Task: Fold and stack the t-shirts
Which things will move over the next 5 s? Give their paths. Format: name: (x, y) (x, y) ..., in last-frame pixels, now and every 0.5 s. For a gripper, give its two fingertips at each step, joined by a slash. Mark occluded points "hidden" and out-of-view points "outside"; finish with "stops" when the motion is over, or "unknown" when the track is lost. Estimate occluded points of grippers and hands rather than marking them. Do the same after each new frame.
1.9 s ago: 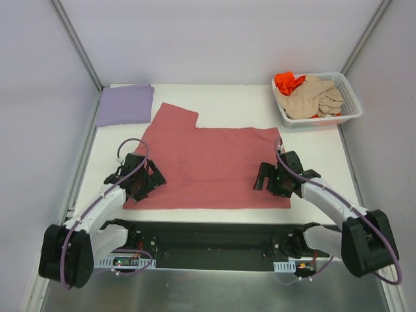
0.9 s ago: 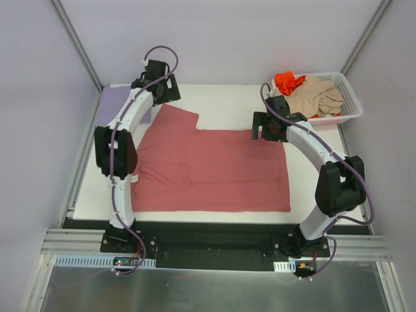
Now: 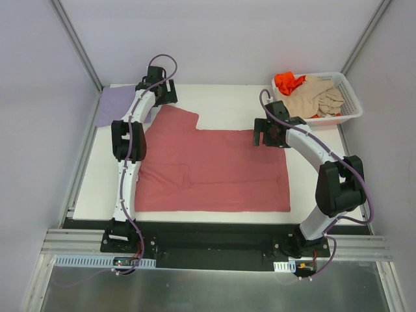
robot's left gripper: (158, 105)/(175, 101) (160, 109)/(173, 106) (166, 112)/(174, 111) (170, 113)/(172, 113) stops
robot's right gripper: (258, 145)/(279, 146) (260, 149)/(282, 150) (261, 150)/(282, 151) (259, 142)/(280, 143) (263, 126)/(278, 129) (264, 128)/(277, 131) (264, 129)/(276, 133) (264, 132)/(274, 135) (264, 135)/(271, 137) (267, 142)/(268, 142) (267, 133)/(267, 133)

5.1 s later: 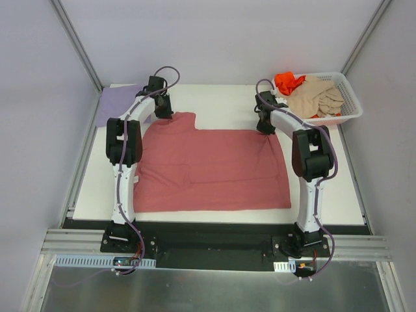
salmon-red t-shirt: (206, 166) (207, 170) (207, 177) (208, 181) (208, 182) (207, 185) (205, 187) stops
robot's left gripper: (171, 117)/(172, 117) (169, 125)/(170, 125) (163, 148)/(164, 148) (153, 164)/(154, 163) (151, 175)/(151, 175) (134, 193)/(154, 182) (151, 173)/(172, 163) (148, 180)/(168, 169) (151, 179)/(170, 169) (167, 188)/(186, 181) (177, 194)/(194, 190)
robot's right gripper: (267, 133)/(267, 133) (268, 141)/(268, 141) (270, 152)/(270, 152) (272, 159)/(272, 159) (270, 169)/(270, 169) (272, 178)/(290, 183) (247, 159)/(268, 159) (283, 177)/(305, 181) (273, 170)/(292, 178) (249, 175)/(267, 180) (252, 175)/(271, 179)

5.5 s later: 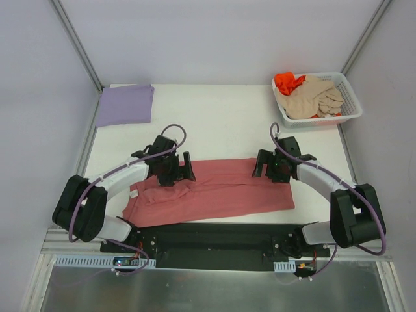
salmon-red t-shirt: (208, 190) (208, 190) (208, 190) (208, 190) (208, 190) (222, 173) (235, 163) (236, 162) (235, 159) (225, 147) (225, 146)
robot's left gripper: (176, 184)/(195, 179) (181, 210)/(199, 207) (177, 189)/(196, 187) (165, 199)/(187, 194) (158, 189)/(176, 177) (187, 150)/(202, 138) (221, 110)/(232, 101) (215, 118)/(231, 112) (214, 141)/(231, 134) (211, 121)/(227, 115) (209, 111)/(227, 108)
robot's right gripper: (253, 175)/(272, 180) (254, 175)/(273, 180) (255, 176)/(274, 180) (255, 174)/(273, 177) (253, 173)/(271, 177) (257, 183)/(276, 188) (244, 212)/(261, 212) (247, 202)/(266, 202) (242, 203)/(260, 204) (218, 200)/(236, 199) (218, 185)/(238, 181)

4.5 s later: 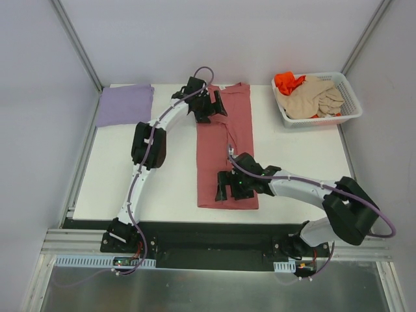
salmon-red t-shirt: (225, 146) (225, 146) (225, 146) (225, 146) (225, 146) (224, 147) (223, 150) (222, 147) (221, 133) (220, 130) (220, 129)
robot's left gripper: (211, 121)/(227, 114) (209, 110)/(228, 108) (193, 150)/(214, 150) (180, 202)/(201, 201) (195, 202)/(204, 201) (200, 201)/(200, 201) (198, 206)/(198, 206) (202, 184)/(202, 184) (200, 145)/(200, 145) (194, 131)/(195, 130) (189, 130)/(205, 125)
robot's right gripper: (216, 200)/(235, 198) (220, 183)/(240, 180) (251, 183)/(273, 185) (257, 192)/(279, 194) (250, 204)/(267, 206) (253, 208)/(255, 208) (248, 211)/(248, 211) (246, 189)/(246, 189) (246, 144)/(246, 144) (242, 130)/(242, 130) (244, 129)/(247, 129)

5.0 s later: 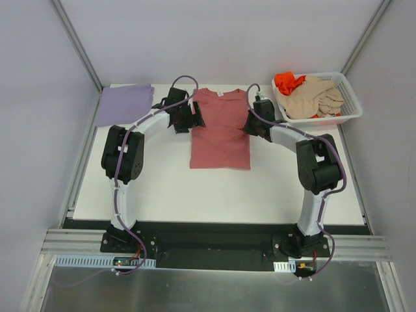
salmon-red t-shirt: (220, 129) (220, 129) (220, 129) (216, 139) (209, 155) (204, 167) (203, 164) (202, 162) (202, 162) (202, 159) (194, 147)
robot's left gripper: (189, 130)/(205, 125) (180, 147)/(199, 141) (189, 168)/(198, 165) (195, 165)/(195, 165) (189, 184)/(189, 184) (182, 175)/(182, 175) (170, 156)/(171, 156) (170, 147)/(172, 145) (158, 157)/(178, 148) (174, 165)/(180, 162) (169, 143)/(169, 143)
robot's right gripper: (244, 129)/(246, 129) (243, 139)/(261, 143) (245, 164)/(252, 167) (246, 168)/(246, 168) (241, 187)/(241, 187) (245, 181)/(245, 181) (236, 146)/(236, 146) (230, 138)/(231, 138) (230, 139)/(248, 142) (243, 162)/(261, 163) (257, 162)/(278, 162)

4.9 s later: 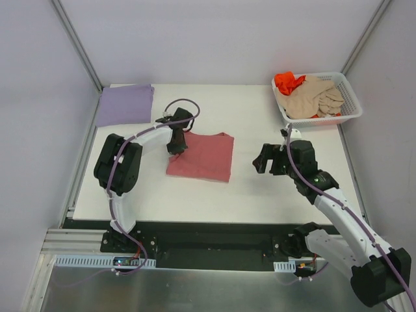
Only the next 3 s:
salmon-red t-shirt: (202, 156) (163, 111) (135, 93) (133, 92) (127, 96) (125, 99) (125, 99)
robot's left gripper: (176, 153)/(177, 153) (144, 93)/(145, 93) (129, 69)/(129, 70) (121, 69)/(122, 69) (106, 84)/(112, 84) (103, 81)/(127, 77) (146, 168)/(167, 163)
robot's right gripper: (254, 162)/(274, 162) (264, 161)/(285, 161) (265, 161)/(287, 161) (267, 161)/(289, 161) (267, 162)/(289, 162) (268, 159)/(290, 162) (272, 167)/(293, 171)

